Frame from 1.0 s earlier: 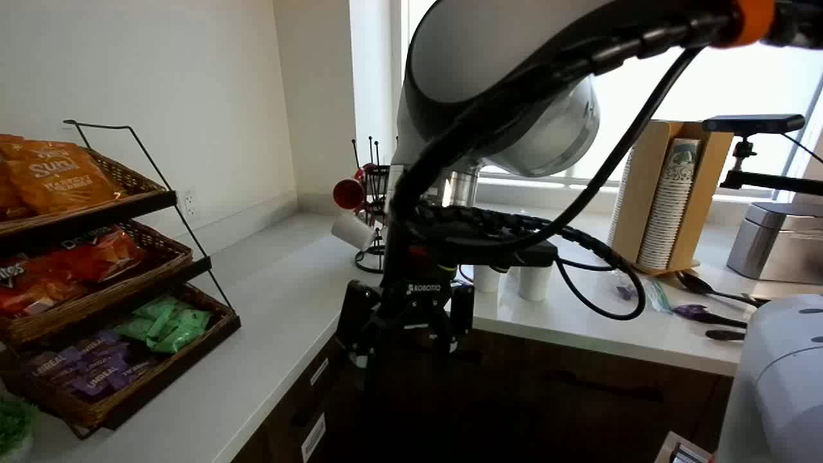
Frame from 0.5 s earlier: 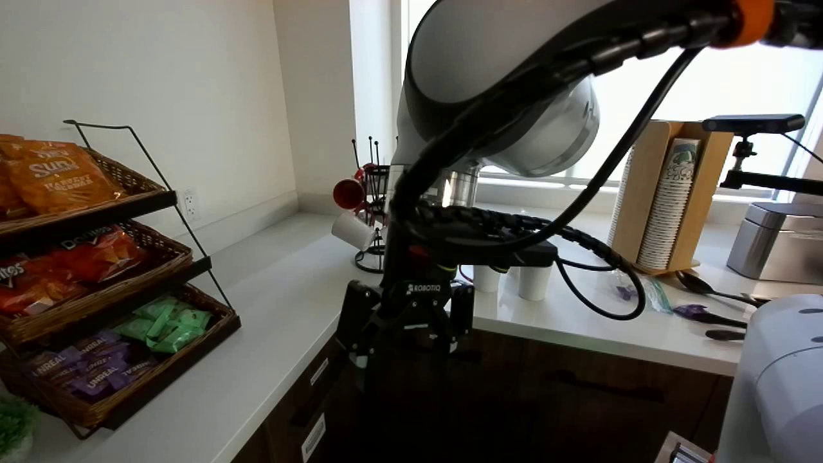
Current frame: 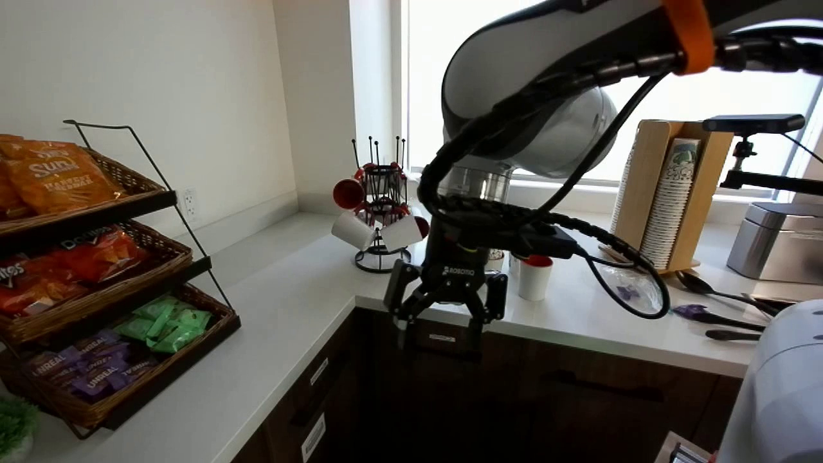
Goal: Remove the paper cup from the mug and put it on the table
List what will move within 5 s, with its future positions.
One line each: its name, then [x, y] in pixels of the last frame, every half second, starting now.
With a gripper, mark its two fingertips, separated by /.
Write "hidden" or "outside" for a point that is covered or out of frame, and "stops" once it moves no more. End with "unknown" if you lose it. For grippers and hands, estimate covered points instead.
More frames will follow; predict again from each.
gripper: [469, 349]/[407, 350] [529, 301]/[477, 292] [534, 298]/[482, 289] [562, 274]/[515, 271] [543, 256]/[503, 253] [529, 249]/[493, 245] [529, 248]/[493, 244] [536, 240]/[501, 236] [528, 243]/[495, 238] [518, 250]/[496, 247] [508, 249]/[499, 248]

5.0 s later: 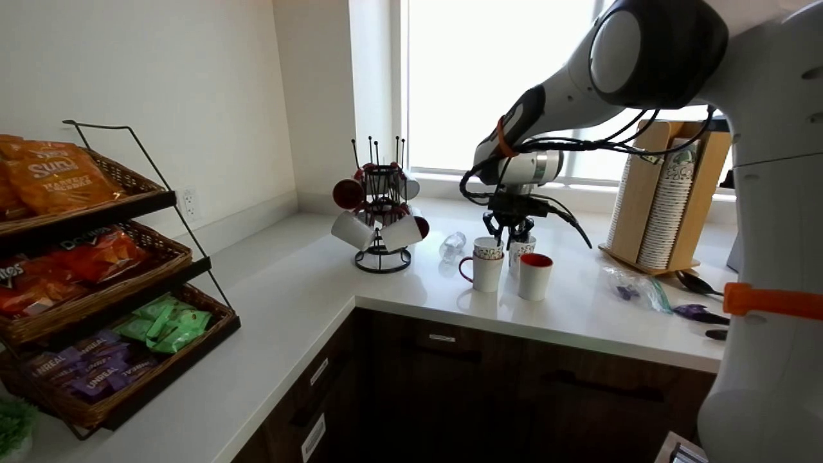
patterned paper cup: [487, 260] [486, 258] [485, 234] [488, 217] [491, 199] [477, 214] [472, 235] [476, 245] stops
gripper: [508, 249]/[499, 248] [503, 247]/[502, 247] [501, 220]/[500, 220] [507, 194]/[506, 193] [511, 188]/[510, 187] [494, 206]/[493, 205] [487, 227]/[486, 226] [492, 237]/[486, 235] [497, 222]/[475, 216] [483, 210]/[453, 204] [493, 223]/[462, 219]

